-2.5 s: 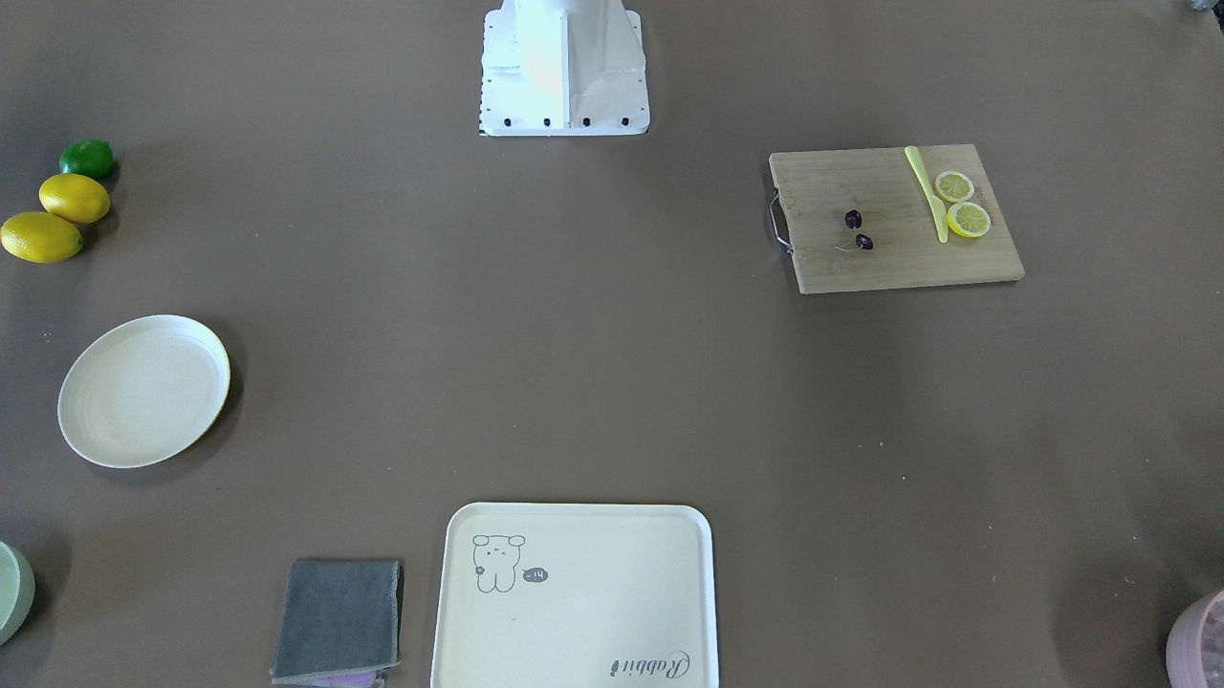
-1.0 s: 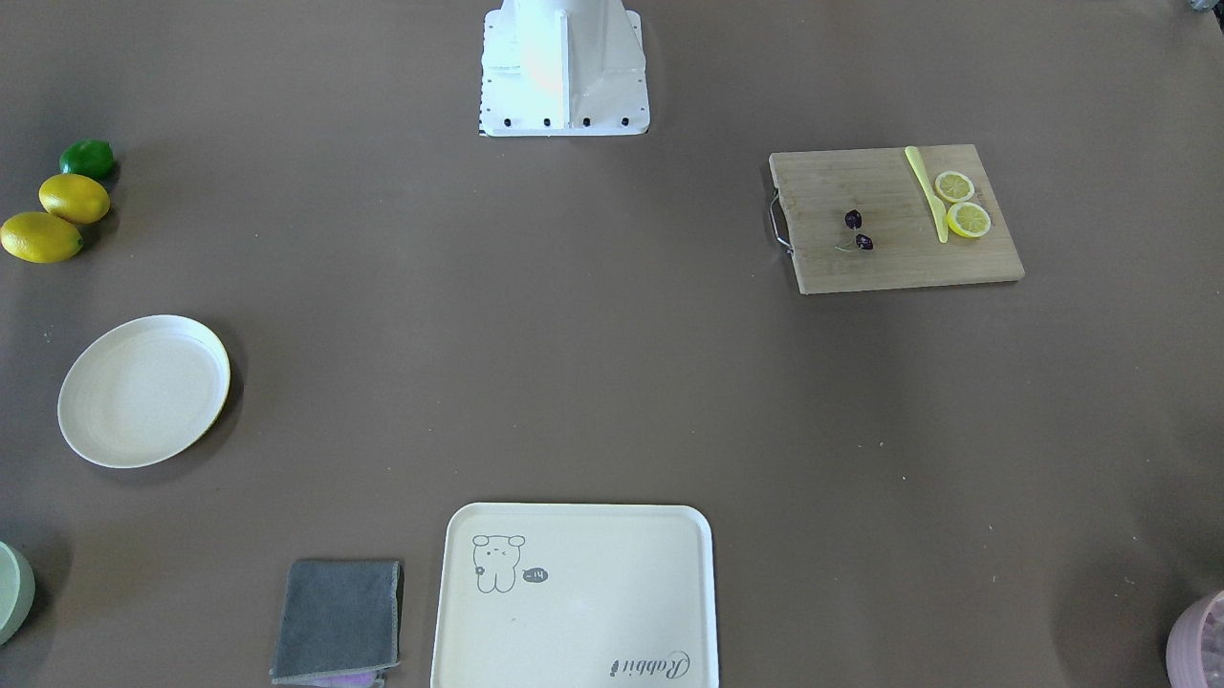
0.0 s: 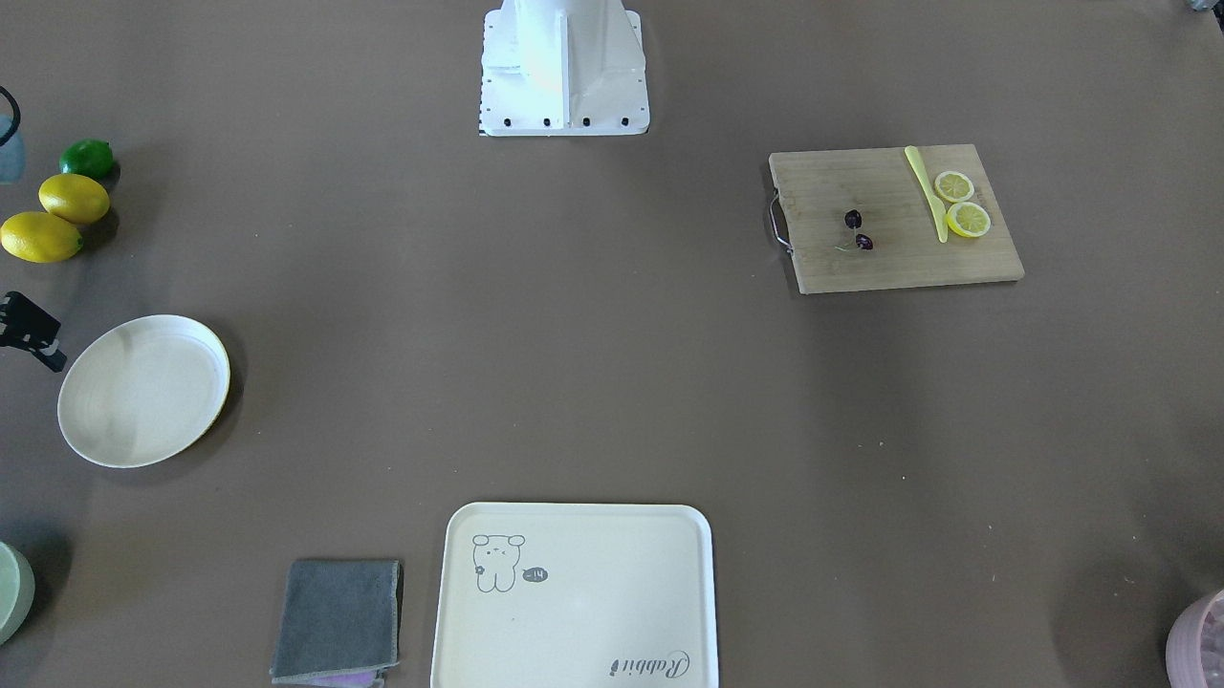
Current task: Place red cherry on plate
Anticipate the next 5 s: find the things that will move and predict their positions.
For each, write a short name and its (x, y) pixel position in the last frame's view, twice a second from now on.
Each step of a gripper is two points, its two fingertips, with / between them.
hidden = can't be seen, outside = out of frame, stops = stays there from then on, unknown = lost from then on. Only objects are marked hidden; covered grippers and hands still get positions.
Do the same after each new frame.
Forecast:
round white plate: (143, 390) (166, 388) (188, 386) (210, 384) (407, 353) (593, 323) (600, 323) stops
robot's left gripper: outside outside outside outside outside outside outside outside/(1180, 241) (1002, 254)/(943, 239) (924, 243)/(867, 232) (878, 233)/(841, 225)
robot's right gripper: (64, 371)/outside (107, 385)/(51, 389) (87, 382)/(75, 382) (139, 385)/(136, 385) (351, 381)/(349, 381) (524, 326)/(521, 326) (547, 314)/(518, 314) (457, 332)/(387, 332) (211, 351)/(125, 358) (32, 330)/outside (14, 327)/outside

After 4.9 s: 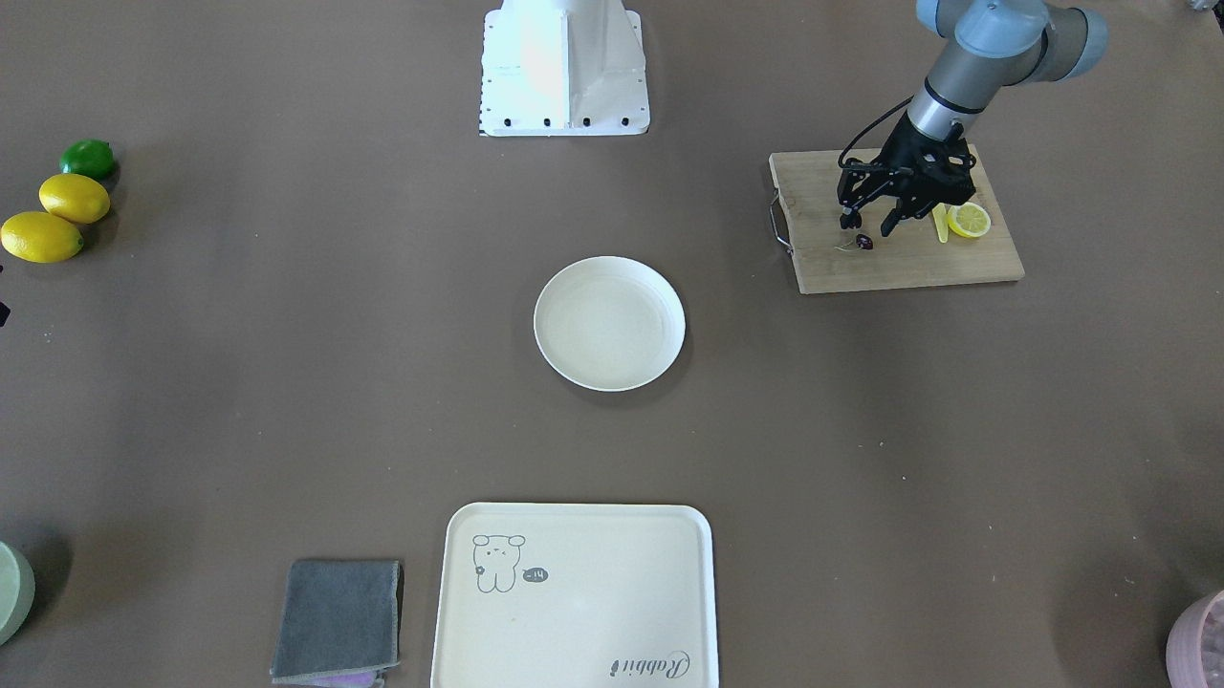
dark red cherry: (853, 218) (853, 218) (852, 216) (830, 219) (757, 245) (683, 272) (658, 289) (646, 304) stops
dark red cherry: (865, 241) (865, 241) (861, 241) (834, 248) (760, 274) (687, 300) (661, 317) (648, 331) stops
robot's left gripper: (883, 234)/(842, 225) (867, 228)/(835, 221) (859, 226)/(838, 221) (853, 215)/(844, 213) (792, 236)/(784, 233) (680, 278)/(671, 276) (677, 284)/(628, 273) (741, 298)/(675, 289) (966, 308)/(883, 297) outside/(1221, 247) outside
robot's right gripper: (14, 327)/outside (14, 328)/outside (14, 328)/outside (13, 327)/outside (4, 323)/outside outside outside outside outside outside outside

